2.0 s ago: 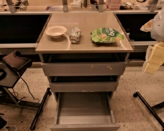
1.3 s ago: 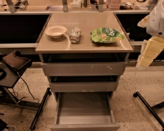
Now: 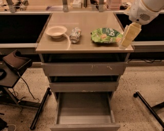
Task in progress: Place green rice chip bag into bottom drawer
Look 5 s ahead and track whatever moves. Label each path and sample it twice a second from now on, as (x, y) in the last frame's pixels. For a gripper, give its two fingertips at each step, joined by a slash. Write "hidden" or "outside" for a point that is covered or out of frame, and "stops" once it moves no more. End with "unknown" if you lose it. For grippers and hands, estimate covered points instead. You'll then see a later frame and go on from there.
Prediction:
green rice chip bag: (107, 36) (107, 36) (107, 36) (107, 36) (107, 36) (107, 36) (106, 36) (107, 35) (108, 34) (118, 28) (132, 23)
robot gripper: (122, 48)/(124, 13) (109, 40)/(110, 9) (102, 38)/(105, 10) (99, 39)/(103, 14) (100, 45)/(103, 21) (99, 46)/(102, 23) (97, 46)/(101, 26) (99, 42)/(102, 29) (100, 39)/(102, 31) (109, 32)/(110, 26) (120, 27)/(121, 21)

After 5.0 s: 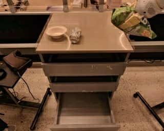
green rice chip bag: (132, 23) (130, 25) (129, 30) (123, 51) (120, 59) (114, 70) (106, 91) (103, 98) (100, 104) (95, 108) (93, 112)
robot gripper: (120, 27)/(121, 21) (118, 29)/(119, 23) (116, 35)/(117, 29) (111, 56)/(113, 49) (108, 63)/(110, 57) (104, 73)/(105, 68) (97, 92)/(98, 88) (95, 99)/(96, 94) (93, 104)/(94, 99) (89, 108)/(90, 104) (86, 111)/(87, 107)

